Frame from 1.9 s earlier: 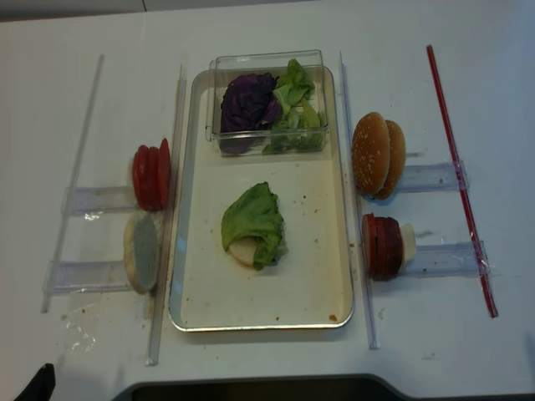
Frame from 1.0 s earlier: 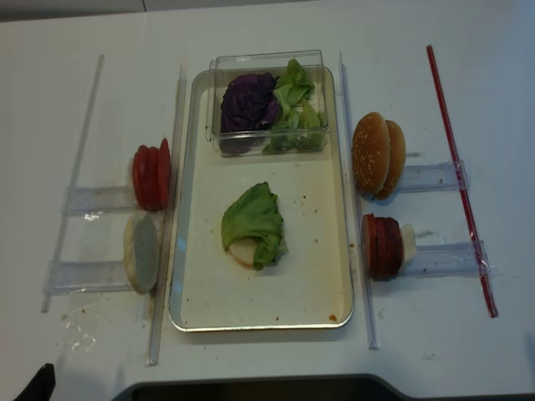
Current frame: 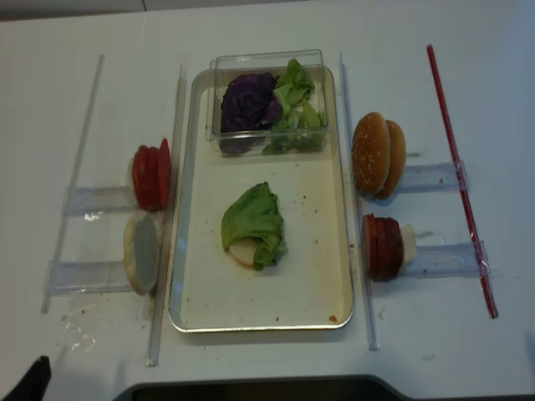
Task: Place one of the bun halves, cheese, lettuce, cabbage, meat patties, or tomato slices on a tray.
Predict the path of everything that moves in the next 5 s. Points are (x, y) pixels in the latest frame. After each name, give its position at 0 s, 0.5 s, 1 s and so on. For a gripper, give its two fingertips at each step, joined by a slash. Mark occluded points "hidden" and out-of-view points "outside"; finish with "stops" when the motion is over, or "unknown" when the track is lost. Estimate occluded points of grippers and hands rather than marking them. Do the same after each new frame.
black robot gripper: (45, 358)/(0, 344) outside outside (18, 242)/(0, 242) (84, 211)/(46, 219) (121, 202)/(84, 216) (147, 183)/(115, 189) (170, 165)/(135, 158) (186, 157)/(141, 149) (189, 157)/(144, 150) (190, 159)/(147, 152)

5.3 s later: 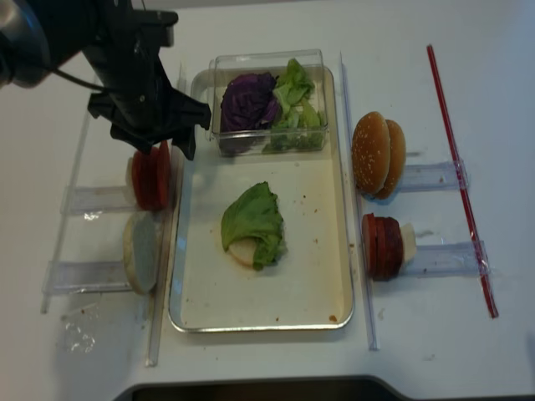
red tomato slice: (164, 173) (164, 173) (164, 173) (163, 174) (163, 174) (161, 168) (157, 153) (139, 158) (121, 163) (129, 170) (167, 171)
black robot gripper: (191, 160)/(148, 154) (189, 167)/(151, 160) (180, 173)/(154, 166) (170, 172)/(159, 169) (169, 172)/(159, 169) (166, 166)/(157, 163) (162, 149)/(153, 147) (143, 152)/(135, 150) (124, 157)/(116, 156) (131, 161)/(124, 162) (168, 162)/(161, 166)

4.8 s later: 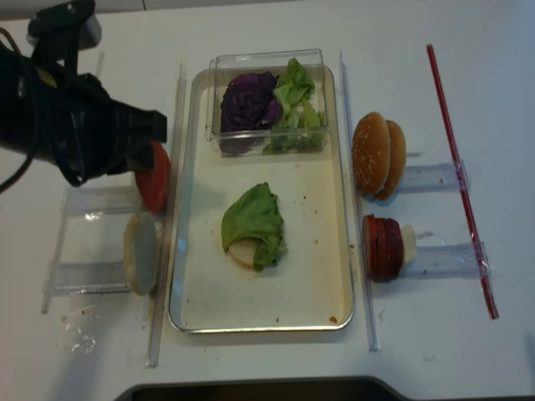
red tomato slice: (152, 174) (198, 169) (235, 179) (247, 195) (252, 200) (254, 204) (253, 207) (256, 202) (259, 204) (258, 211) (257, 216)
black robot gripper: (153, 164)/(146, 166) (197, 160)/(192, 166) (232, 169)/(228, 177) (244, 185)/(239, 192) (249, 190)/(244, 197) (250, 194)/(246, 202) (249, 198)/(245, 204) (252, 193)/(248, 200) (256, 194)/(251, 202) (256, 200)/(251, 208) (257, 202)/(249, 215)

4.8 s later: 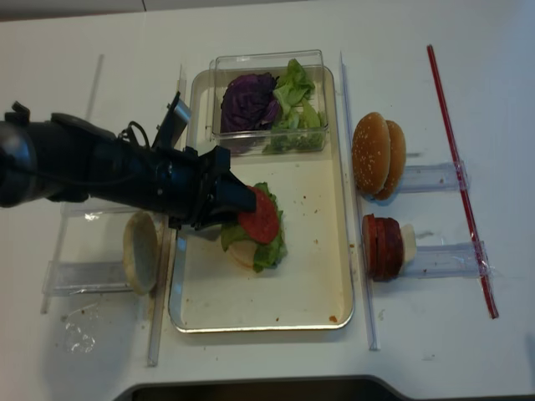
black robot gripper: (255, 203)/(250, 211) (259, 201)/(246, 222) (251, 199)/(233, 215) (243, 196)/(219, 208) (220, 161)/(191, 165) (180, 141)/(148, 138) (151, 126)/(115, 119) (134, 154)/(97, 144) (116, 188)/(81, 180) (82, 205)/(55, 200) (32, 214)/(20, 211)

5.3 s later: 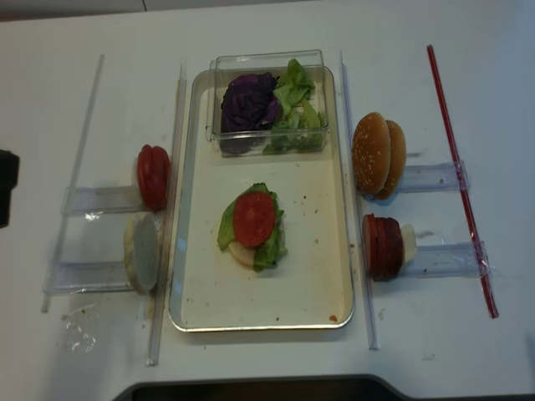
black robot gripper: (4, 219)/(0, 217) outside outside outside outside (12, 367)/(0, 351) (47, 370)/(0, 349) (61, 361)/(4, 338) (66, 362)/(10, 339) (68, 366)/(13, 344) (68, 366)/(13, 344)

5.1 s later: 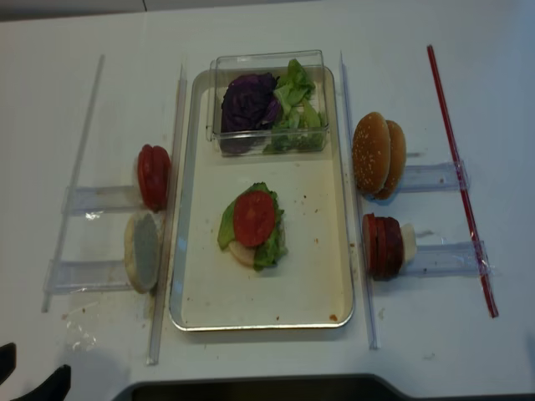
black robot gripper: (68, 366)/(13, 344) (41, 361)/(0, 348) (41, 359)/(0, 347) (41, 359)/(0, 347) (42, 359)/(0, 347) (47, 359)/(0, 347) stops

